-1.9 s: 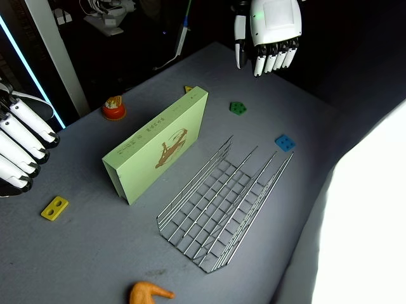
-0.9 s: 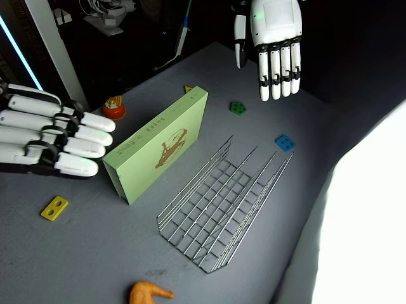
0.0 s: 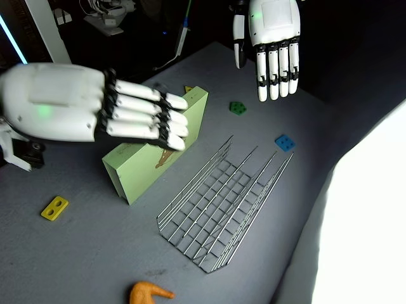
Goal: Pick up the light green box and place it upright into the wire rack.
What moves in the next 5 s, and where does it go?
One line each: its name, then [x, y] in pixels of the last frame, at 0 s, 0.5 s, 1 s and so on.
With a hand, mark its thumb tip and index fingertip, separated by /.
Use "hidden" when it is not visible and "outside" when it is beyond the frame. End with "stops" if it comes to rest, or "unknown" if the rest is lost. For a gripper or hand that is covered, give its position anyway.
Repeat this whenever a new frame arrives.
light green box: [157, 144] [157, 144] [157, 144] [157, 144] [157, 144] [157, 144] [155, 144] [154, 143] [151, 137] [160, 107] [180, 115]
left robot hand: [113, 105]/[187, 105] [141, 105]/[220, 101] [142, 97]/[227, 89] [144, 109]/[227, 107] [137, 115]/[214, 115] [134, 121]/[209, 122] [142, 124]/[193, 126] [149, 127]/[177, 130] [148, 118]/[174, 124] [155, 81]/[187, 92] [175, 89]/[210, 101]

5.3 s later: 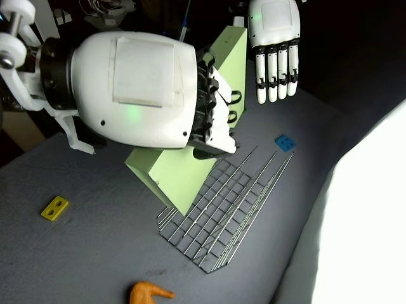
light green box: [192, 120] [199, 127] [205, 136] [209, 149] [211, 163] [210, 174] [207, 178] [215, 181] stops
left robot hand: [187, 94]/[223, 106] [196, 104]/[231, 117] [203, 116]/[237, 128] [208, 132]/[240, 143] [210, 149]/[241, 160] [209, 161]/[239, 172] [205, 165]/[236, 175] [203, 166]/[251, 181] [202, 160]/[265, 170] [188, 145]/[259, 149] [140, 120]/[188, 126]

